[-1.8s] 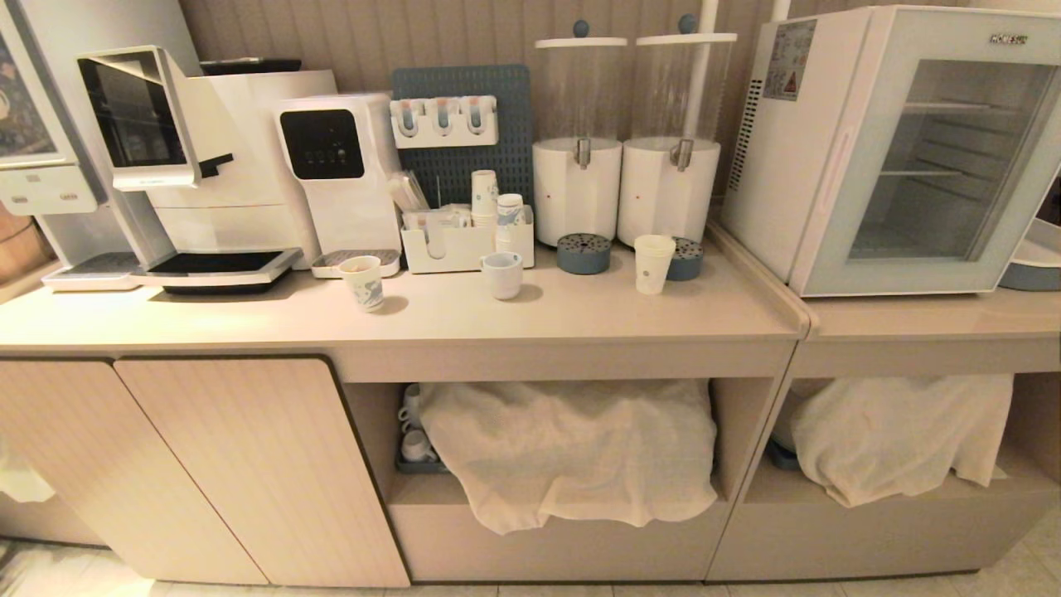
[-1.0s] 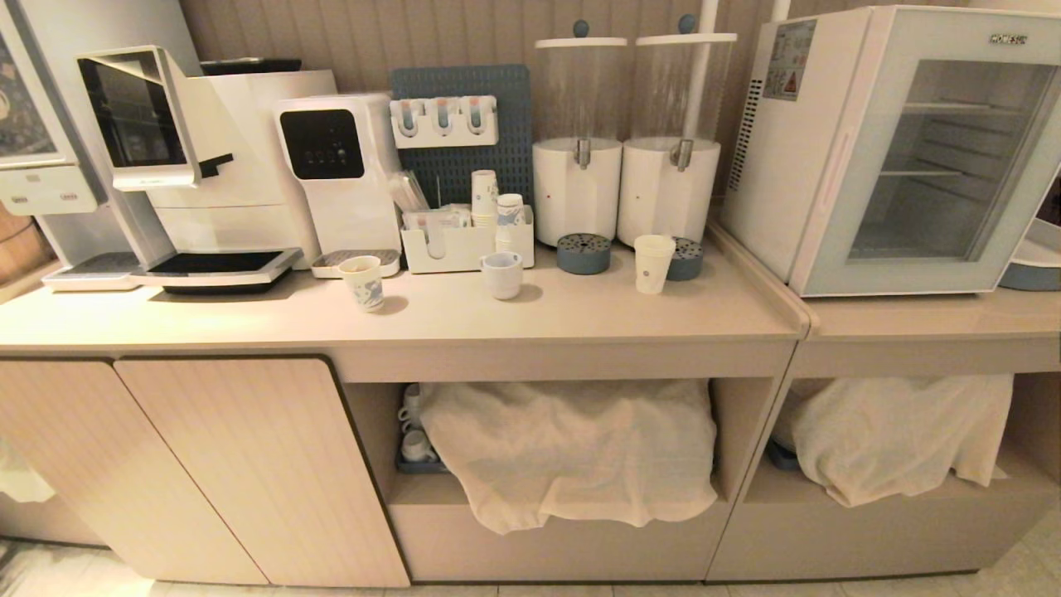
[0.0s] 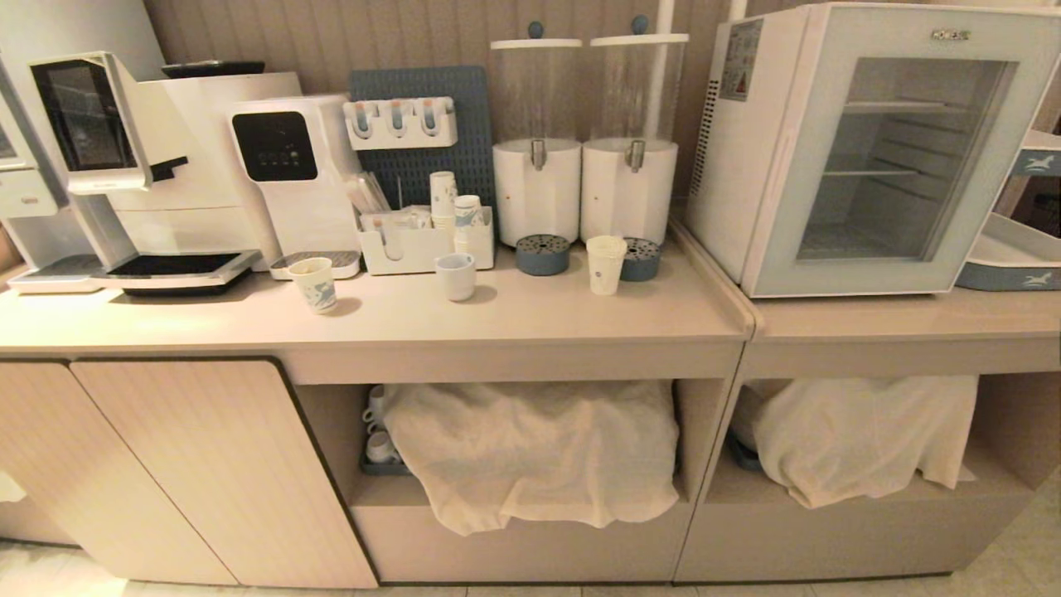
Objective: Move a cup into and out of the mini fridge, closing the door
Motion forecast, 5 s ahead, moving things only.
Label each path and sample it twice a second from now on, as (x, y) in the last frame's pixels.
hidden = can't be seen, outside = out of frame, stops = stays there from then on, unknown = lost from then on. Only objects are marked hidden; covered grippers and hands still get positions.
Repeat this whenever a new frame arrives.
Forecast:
mini fridge glass door: (899, 153) (843, 153) (784, 153) (725, 153) (663, 153) (612, 153) (604, 158) (618, 170) (607, 185) (567, 197) (594, 196)

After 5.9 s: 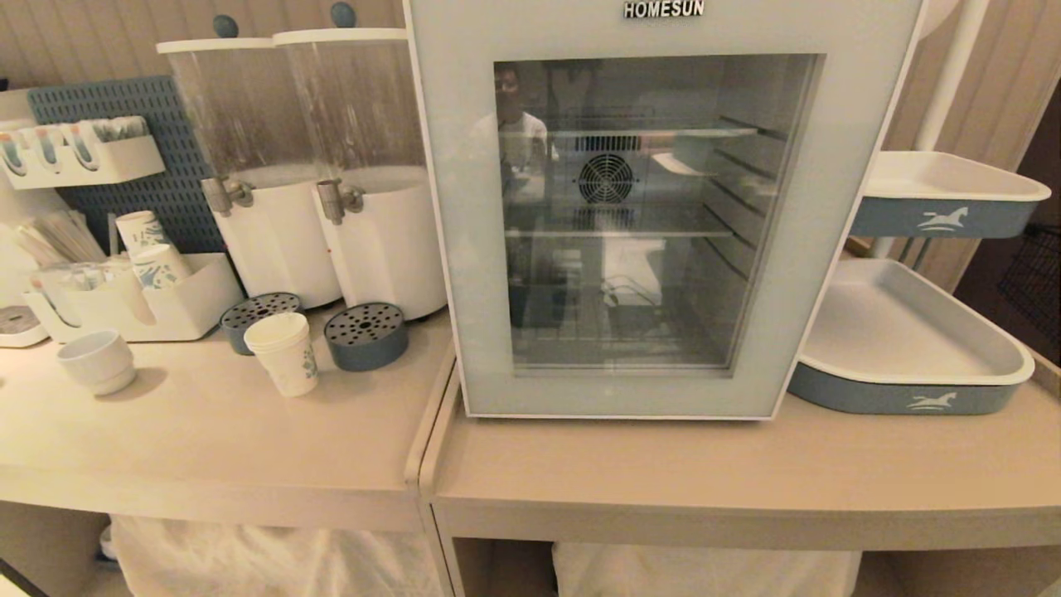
robot's left gripper: outside outside outside (134, 421) (196, 347) (328, 311) (386, 296) (398, 292) (416, 280) (428, 284) (421, 291)

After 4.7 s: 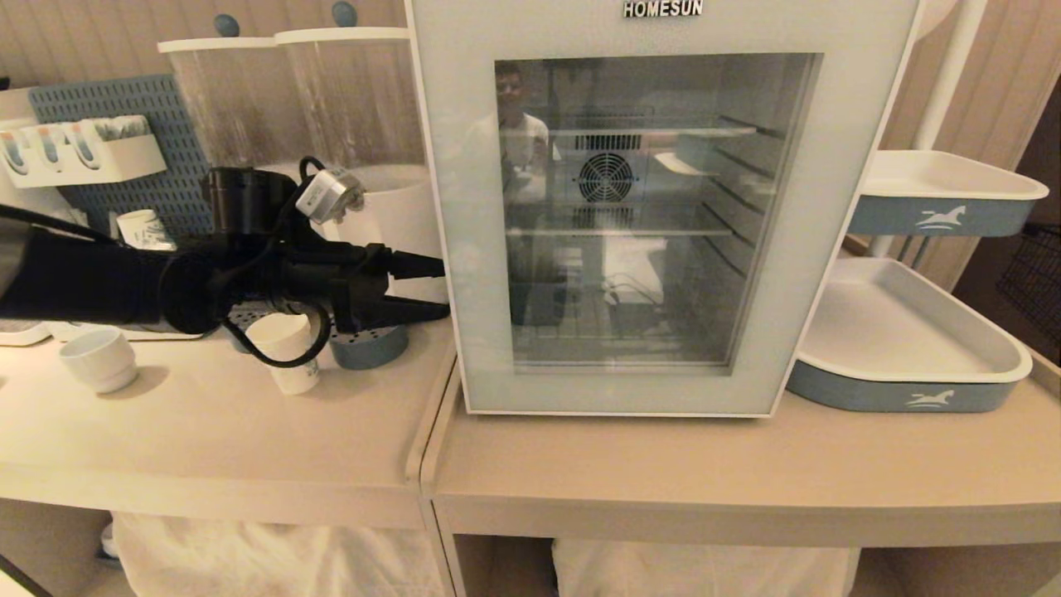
mini fridge glass door: (642, 192) (641, 192) (641, 192) (640, 191) (641, 191) (643, 191) (646, 191) (663, 192) (688, 197) (704, 206) (729, 230)
robot's left gripper: (427, 290) (418, 292) (417, 290) (390, 295) (383, 271) (416, 281) (435, 286) (449, 289) (470, 309) (463, 320) (476, 377)

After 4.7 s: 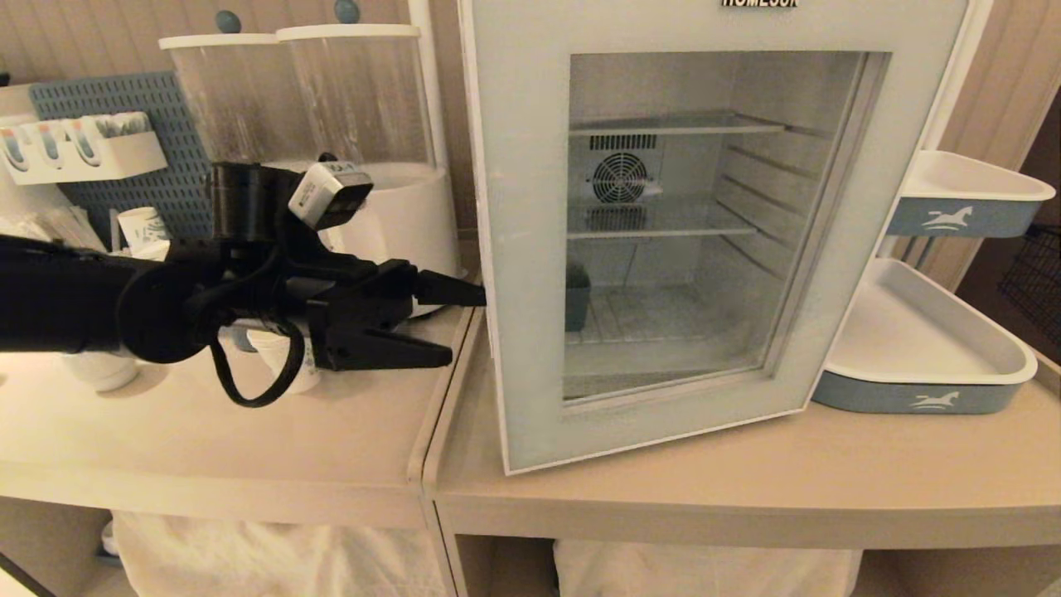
mini fridge glass door: (708, 209) (739, 241) (830, 286) (893, 309) (916, 313) (930, 312) (934, 305) stops
robot's left gripper: (464, 331) (502, 414) (633, 547) outside outside outside outside outside outside stops

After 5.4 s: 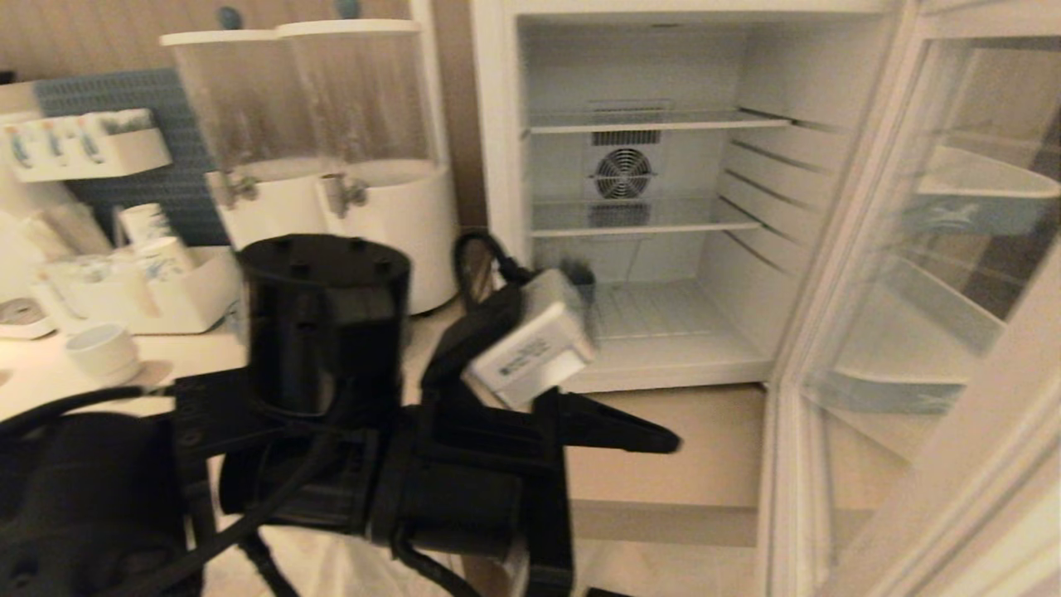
mini fridge glass door: (937, 302) (922, 302) (935, 302) (963, 302) (976, 302) (978, 302) (978, 302) (977, 302) (977, 303) (975, 303) (958, 295)
robot's left gripper: (668, 514) (670, 491) (754, 443) (869, 544) outside (740, 489) (101, 372) outside outside outside outside

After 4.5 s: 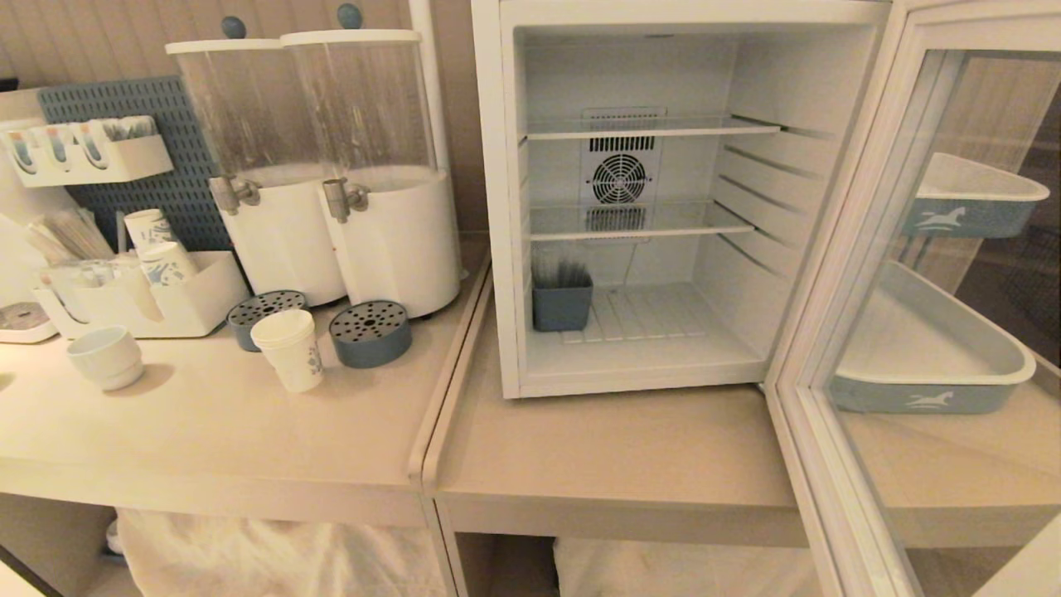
mini fridge glass door: (975, 303) (954, 293) (892, 257) (906, 250) (920, 243) (973, 242) (1022, 241) (1049, 244) (1048, 269) (1050, 296) (1051, 302)

